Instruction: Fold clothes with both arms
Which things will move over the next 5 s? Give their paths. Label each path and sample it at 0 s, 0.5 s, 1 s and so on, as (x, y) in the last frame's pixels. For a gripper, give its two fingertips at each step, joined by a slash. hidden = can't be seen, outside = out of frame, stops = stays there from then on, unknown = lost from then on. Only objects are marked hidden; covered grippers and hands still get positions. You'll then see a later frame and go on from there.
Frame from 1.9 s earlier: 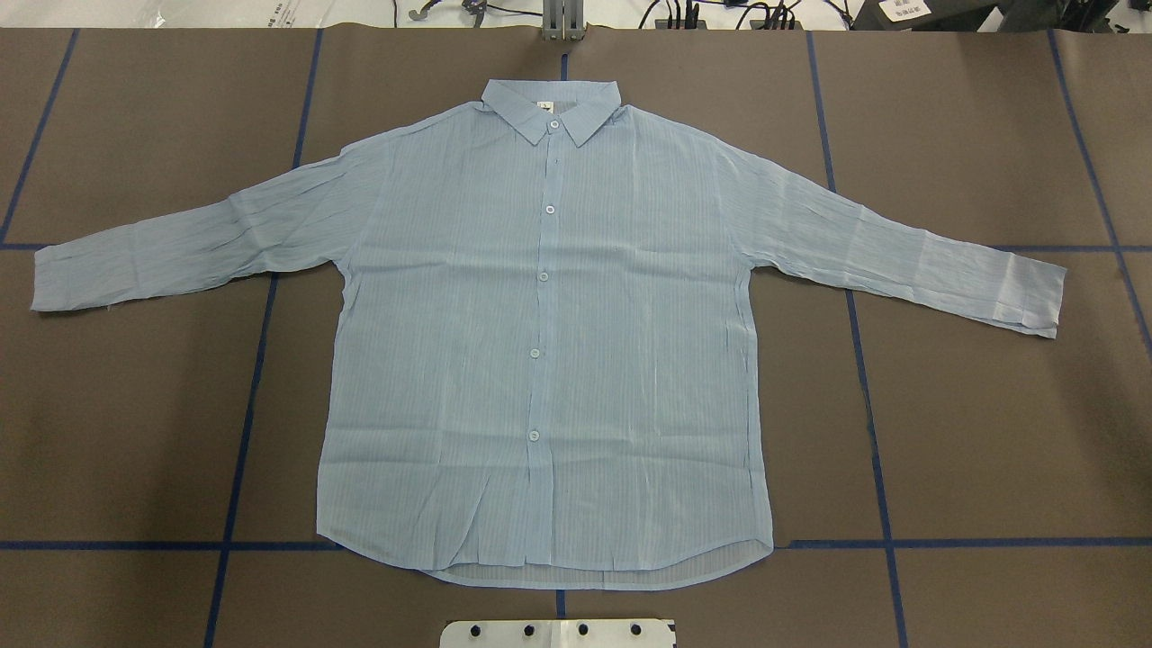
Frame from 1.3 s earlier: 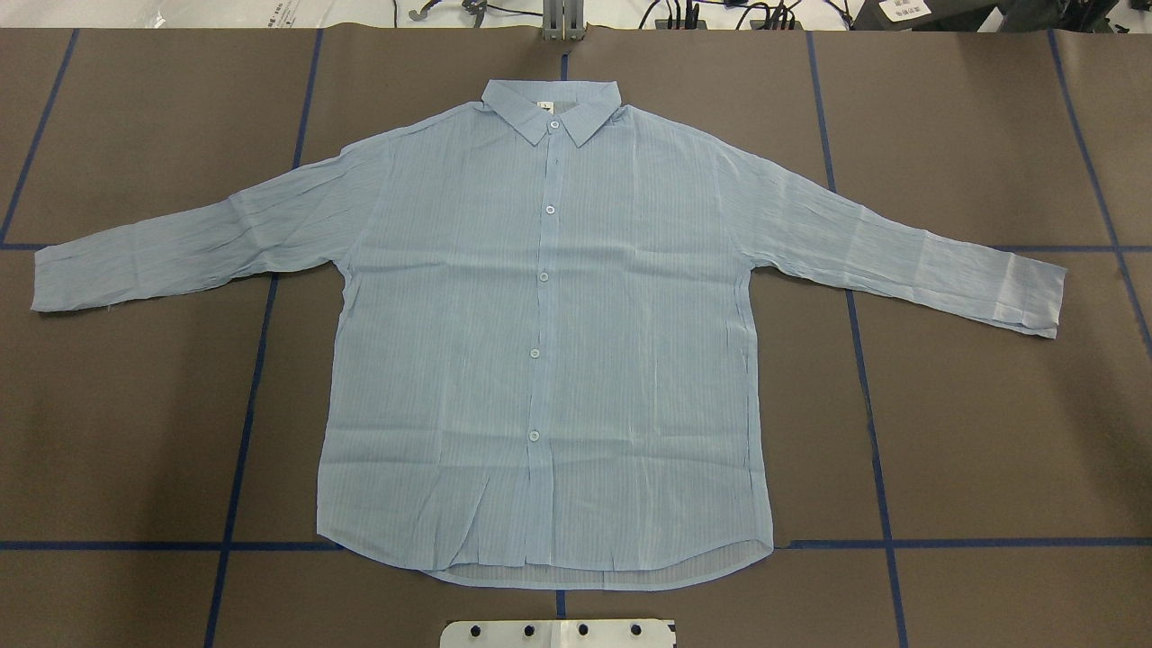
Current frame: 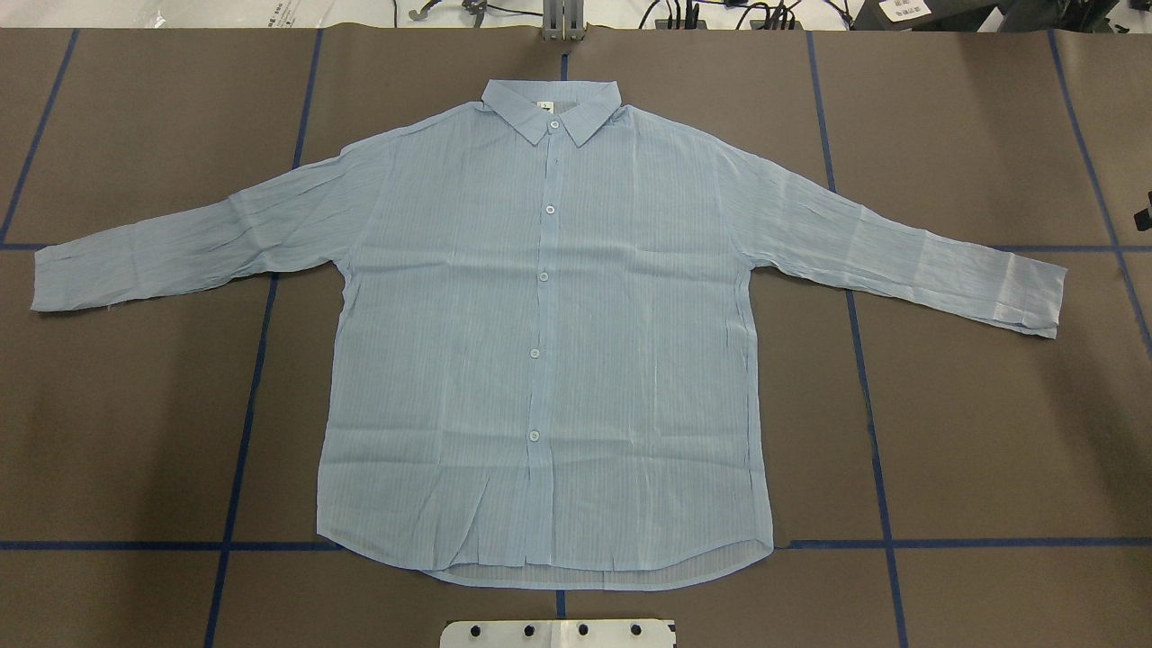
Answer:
robot's right gripper: (1138, 224)/outside (1093, 236)/outside (1078, 243)/(1137, 240) (1061, 249)/(1119, 248) (1052, 257)/(1110, 257) (1043, 269)/(1100, 267) (1039, 269)/(1091, 269) (1039, 270)/(1086, 270) (1041, 272)/(1086, 272) (1044, 274)/(1080, 274) (1056, 271)/(1056, 271)

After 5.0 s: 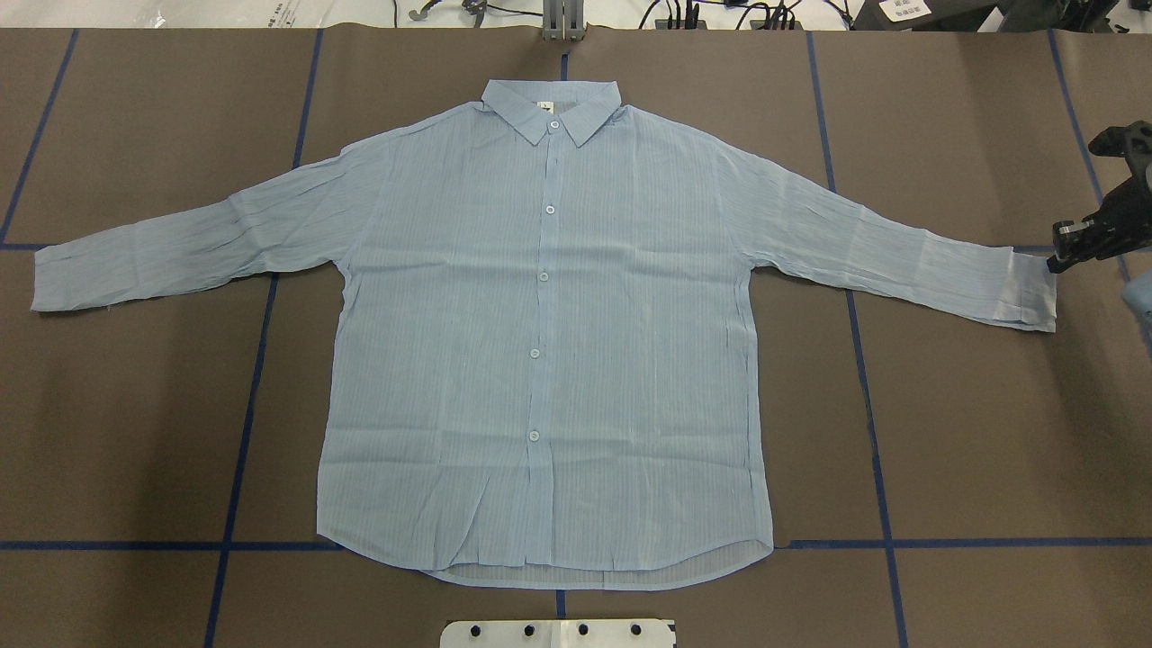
light blue shirt: (544, 329) (541, 329) (533, 329) (523, 329) (516, 330) stops
robot's left gripper: outside outside outside outside outside outside outside outside outside outside/(37, 212) outside/(33, 242)
robot's right gripper: (1053, 269)/(1053, 269) (1026, 244)/(1026, 244) (932, 237)/(932, 237) (765, 220)/(765, 220) (587, 165)/(587, 165) (476, 154)/(476, 154) (438, 173)/(438, 173) (413, 174)/(439, 187) (398, 165)/(462, 201) (494, 179)/(554, 215) (609, 169)/(664, 207)

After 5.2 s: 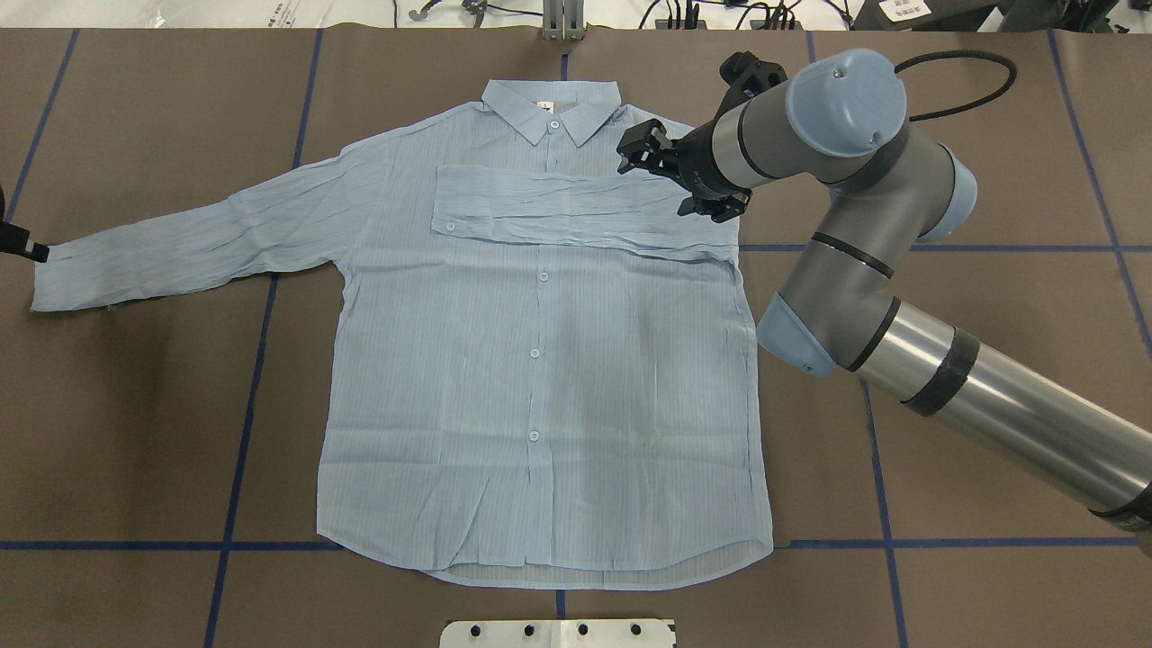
light blue shirt: (509, 331) (509, 331) (509, 331) (509, 331) (509, 331) (509, 331) (511, 331) (519, 332) (533, 337) (546, 343) (547, 346)
robot's left gripper: outside/(46, 256) (26, 288)/(77, 283) (12, 309)/(61, 305) (10, 309)/(60, 305) (22, 309)/(56, 307) (34, 309)/(50, 307) (51, 302)/(51, 302) (149, 210)/(149, 210) (377, 151)/(378, 151) (576, 168)/(576, 168) (634, 190)/(634, 190)
robot's right gripper: (623, 169)/(678, 208) (634, 173)/(688, 210) (638, 171)/(692, 208) (653, 167)/(706, 204) (658, 168)/(711, 206) (659, 168)/(712, 207) (658, 165)/(711, 204) (689, 152)/(741, 193) (754, 154)/(806, 193) (803, 166)/(857, 199) (809, 164)/(863, 197)

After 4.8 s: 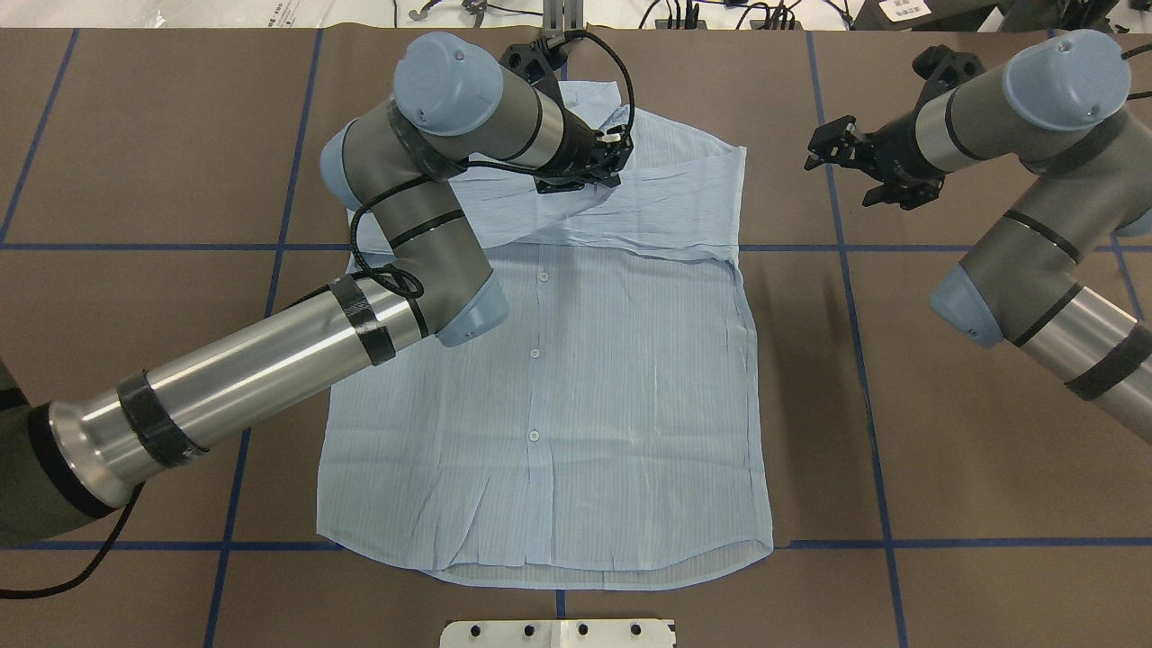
robot's left gripper: (613, 180)/(613, 179) (650, 202)/(650, 202) (657, 213)/(658, 213) (633, 222)/(684, 202) (519, 261)/(581, 244) (396, 298)/(455, 290) (354, 326)/(409, 318) (316, 364)/(375, 357) (309, 358)/(367, 350) stops
robot's right gripper: (809, 165)/(862, 198) (811, 162)/(865, 195) (814, 160)/(867, 193) (807, 161)/(861, 195) (751, 261)/(807, 295) (696, 420)/(761, 456) (707, 514)/(777, 551) (722, 525)/(790, 561) (728, 523)/(791, 560) (739, 527)/(782, 553) (758, 537)/(761, 539)

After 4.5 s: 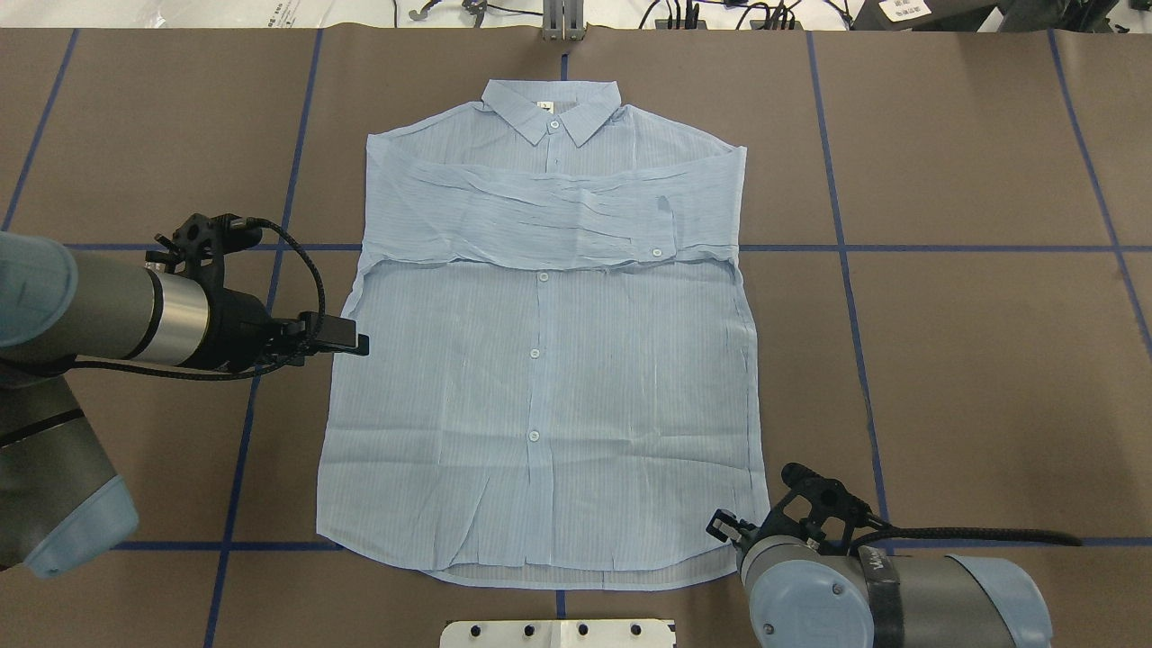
robot's left gripper: (308, 356)/(366, 347) (307, 355)/(366, 346) (289, 365)/(349, 354) (278, 461)/(342, 442) (308, 520)/(375, 499) (308, 529)/(370, 511) (305, 530)/(359, 514) (318, 527)/(344, 519) (318, 528)/(341, 521) (319, 532)/(340, 526) (329, 530)/(329, 530)
robot's right gripper: (738, 526)/(783, 554) (757, 537)/(763, 540) stops

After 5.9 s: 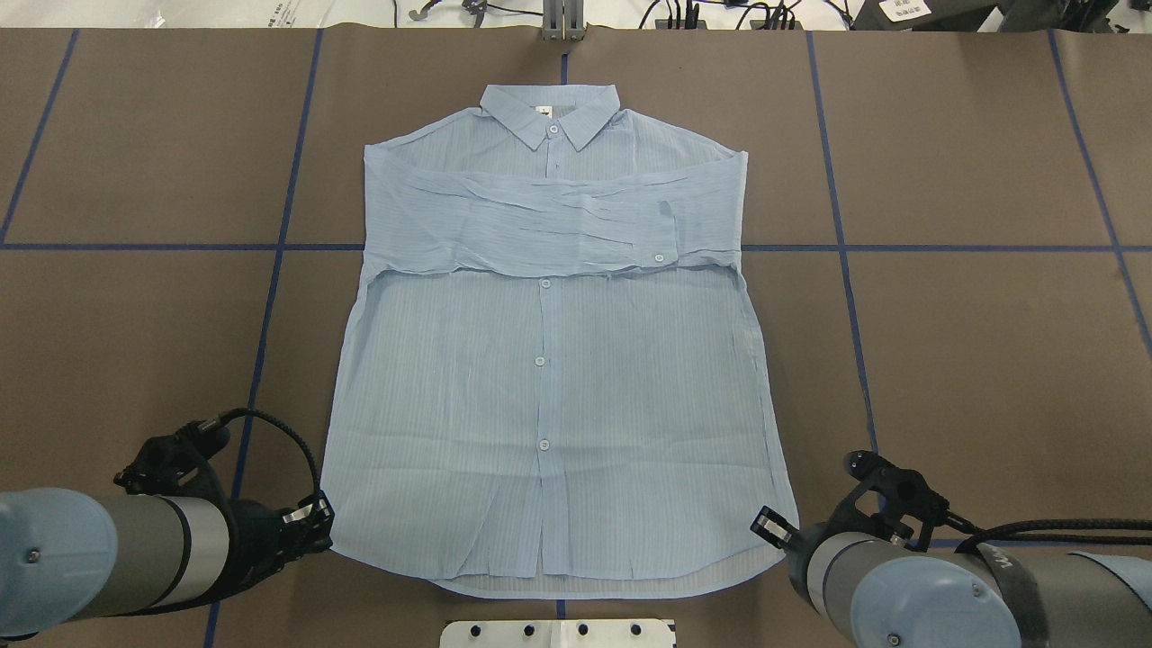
light blue shirt: (554, 355) (553, 347) (551, 339) (549, 294) (549, 251) (549, 245) (549, 234) (548, 229) (551, 224) stops
robot's left gripper: (326, 536)/(327, 536) (317, 541)/(317, 541) (333, 478)/(333, 478) (309, 337)/(309, 337) (310, 280)/(310, 280) (323, 218)/(323, 218) (332, 198)/(333, 198) (340, 170)/(340, 170) (357, 148)/(357, 148) (358, 143)/(359, 143) (361, 141)/(362, 140)
robot's right gripper: (790, 541)/(791, 541) (797, 544)/(797, 544) (770, 468)/(771, 468) (769, 361)/(769, 361) (773, 286)/(774, 286) (767, 223)/(768, 223) (753, 173)/(754, 173) (742, 147)/(743, 147) stops

